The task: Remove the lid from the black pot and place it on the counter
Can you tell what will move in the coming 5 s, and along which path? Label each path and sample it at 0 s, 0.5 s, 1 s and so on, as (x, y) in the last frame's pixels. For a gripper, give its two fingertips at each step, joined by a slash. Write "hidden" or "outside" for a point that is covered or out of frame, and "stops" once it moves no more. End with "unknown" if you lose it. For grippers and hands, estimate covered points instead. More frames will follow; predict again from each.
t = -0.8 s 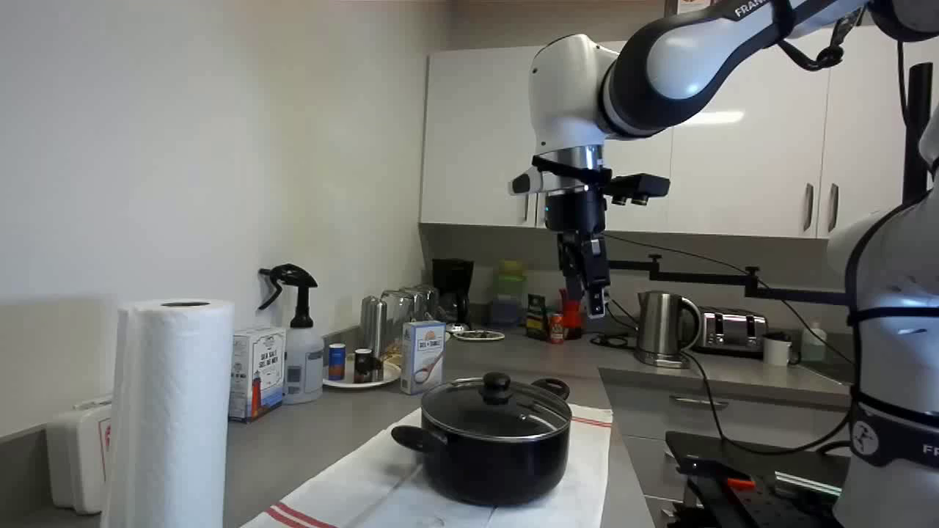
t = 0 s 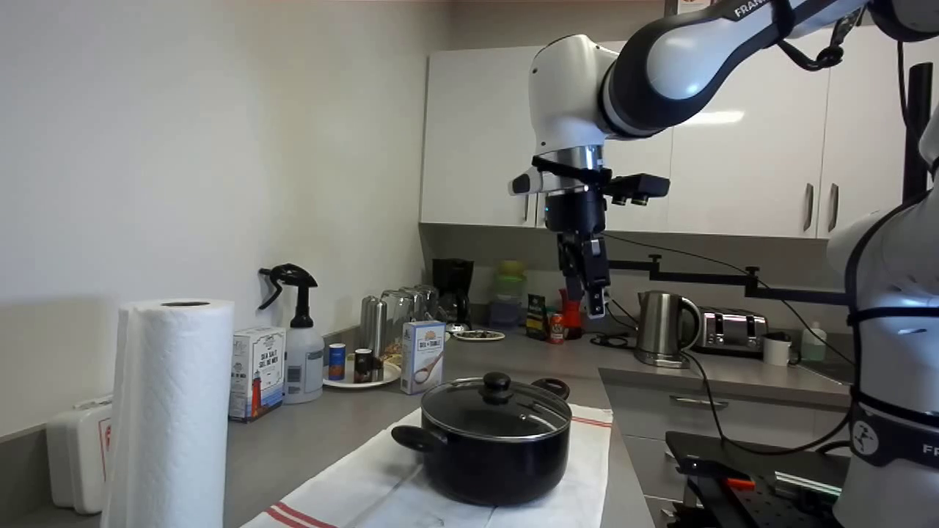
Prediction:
gripper: (573, 300)/(592, 317) (554, 307)/(566, 323) (531, 326)/(533, 341) (513, 346)/(511, 360) (508, 359)/(504, 374) (504, 365)/(498, 381) (499, 369)/(493, 385) (494, 381)/(490, 390) (494, 379)/(491, 388) (493, 365)/(491, 373) (489, 384)/(490, 395)

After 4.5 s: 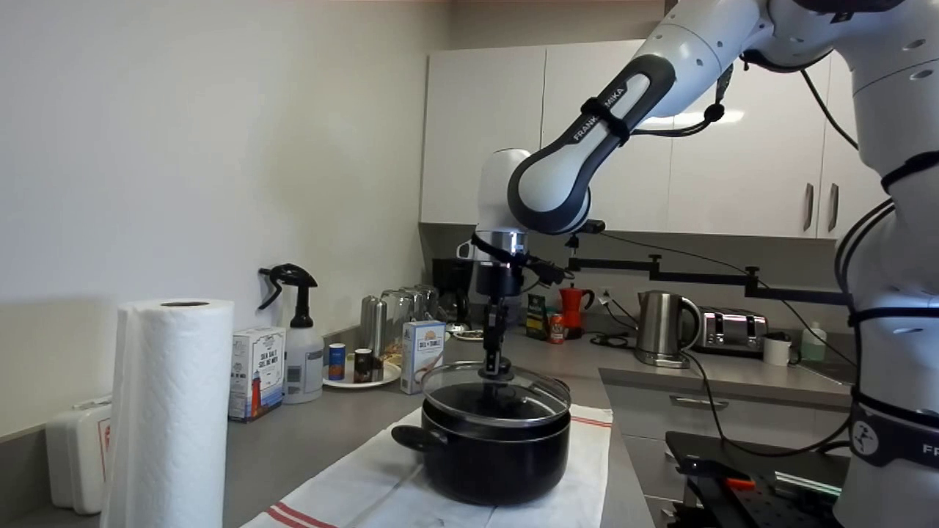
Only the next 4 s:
glass pot lid with black knob: (496, 390) (493, 422) (490, 454) (487, 485) (478, 499) (470, 513) (462, 524) (453, 525) (448, 525)
gripper: (493, 365)/(491, 373) (489, 382)/(491, 393) (477, 402)/(486, 418) (471, 441)/(490, 463) (458, 475)/(481, 501) (452, 505)/outside outside outside outside

